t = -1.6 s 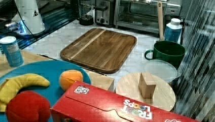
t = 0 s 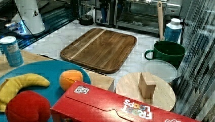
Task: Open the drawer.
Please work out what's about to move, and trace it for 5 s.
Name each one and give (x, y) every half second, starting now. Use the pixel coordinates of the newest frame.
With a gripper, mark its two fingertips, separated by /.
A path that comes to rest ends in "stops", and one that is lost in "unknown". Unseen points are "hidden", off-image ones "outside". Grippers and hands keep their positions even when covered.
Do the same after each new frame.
wooden drawer with black handle: (49, 84) (49, 84) (49, 84) (49, 84) (49, 84) (49, 84) (49, 84) (49, 84) (49, 84) (55, 79) (65, 72)
robot gripper: (104, 22)/(119, 19) (97, 36)/(109, 31) (90, 47)/(101, 41) (83, 54)/(95, 47) (84, 63)/(95, 54) (79, 68)/(91, 60) (71, 71)/(83, 64) (68, 71)/(83, 64) (69, 70)/(84, 63) (76, 66)/(90, 60) (85, 60)/(98, 54)

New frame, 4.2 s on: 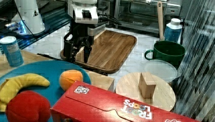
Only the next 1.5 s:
wooden drawer with black handle: (50, 84) (59, 76) (69, 69) (78, 62)
robot gripper: (70, 70)/(85, 63) (80, 64)/(93, 58) (89, 58)/(101, 52) (98, 51)/(109, 47)

